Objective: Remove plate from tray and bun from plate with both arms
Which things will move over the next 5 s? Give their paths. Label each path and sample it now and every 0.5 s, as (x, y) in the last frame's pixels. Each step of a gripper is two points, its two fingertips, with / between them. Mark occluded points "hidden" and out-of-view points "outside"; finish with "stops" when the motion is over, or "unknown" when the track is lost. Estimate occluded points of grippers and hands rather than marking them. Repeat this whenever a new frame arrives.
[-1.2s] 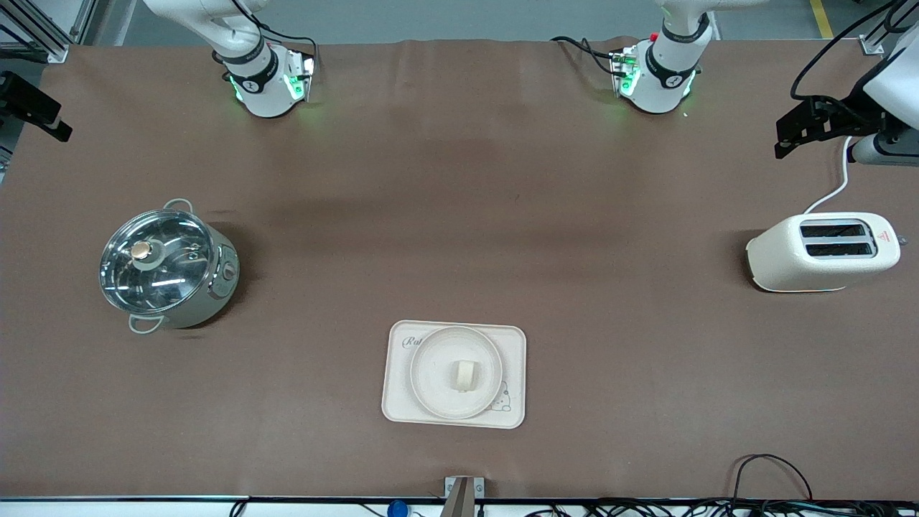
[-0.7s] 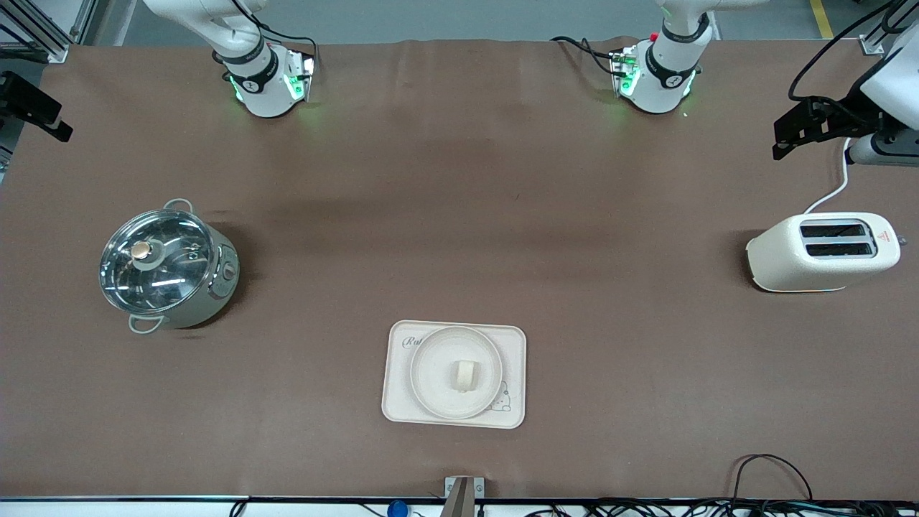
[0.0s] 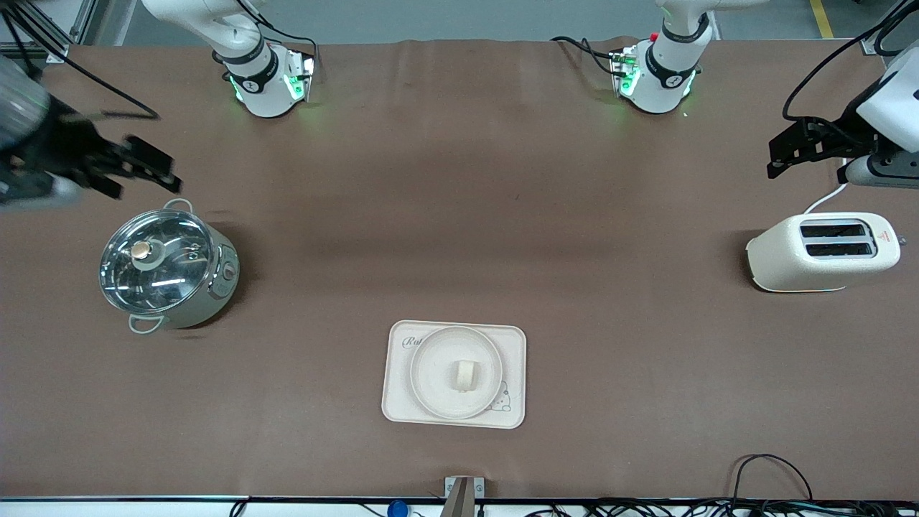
round cream plate: (457, 372) (457, 372) (457, 372) (457, 372) (457, 372) (457, 372) (458, 371) (462, 359) (465, 327) (441, 277) (455, 261)
small white bun: (465, 375) (465, 375) (465, 375) (465, 375) (465, 375) (465, 375) (467, 373) (473, 358) (478, 325) (453, 276) (466, 259)
robot's left gripper: (772, 173)/(837, 178) (773, 173)/(837, 178) (774, 175)/(839, 180) (773, 177)/(837, 182) (766, 179)/(827, 185) (761, 186)/(821, 191) (751, 197)/(809, 202) (744, 201)/(801, 207) (721, 202)/(778, 210) (669, 226)/(722, 231) (610, 253)/(657, 248)
robot's right gripper: (118, 189)/(172, 184) (230, 270)/(277, 272) (324, 320)/(360, 333) (386, 339)/(422, 349) (401, 347)/(435, 356) (409, 350)/(432, 356) (414, 354)/(426, 357) (423, 358)/(424, 359) (423, 318)/(424, 319) (397, 272)/(399, 272) (415, 258)/(416, 258)

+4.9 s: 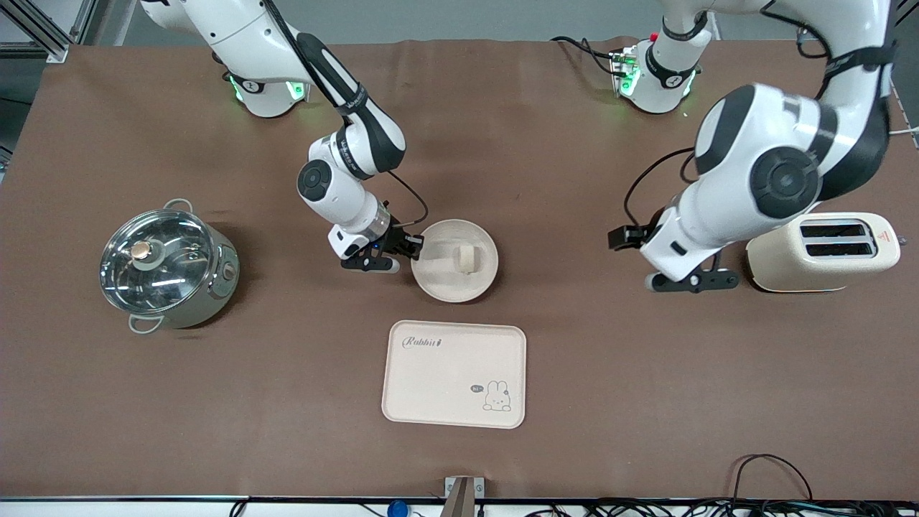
small white bun: (467, 258) (464, 263) (464, 263) hidden hidden hidden hidden (653, 319) stops
robot's left gripper: (617, 246)/(665, 244) (570, 279)/(612, 267) (496, 275)/(532, 259) (453, 264)/(487, 250) (449, 268)/(476, 257) (458, 270)/(465, 266) (562, 316)/(569, 311) (657, 330)/(665, 325) (642, 335)/(669, 315) (702, 304)/(745, 286) (774, 213)/(836, 207)
robot's right gripper: (414, 257)/(416, 257) (414, 260)/(415, 260) (405, 256)/(426, 257) (354, 264)/(387, 265) (252, 263)/(291, 258) (119, 232)/(172, 229) (19, 192)/(75, 199) outside/(38, 203) outside/(38, 207) stops

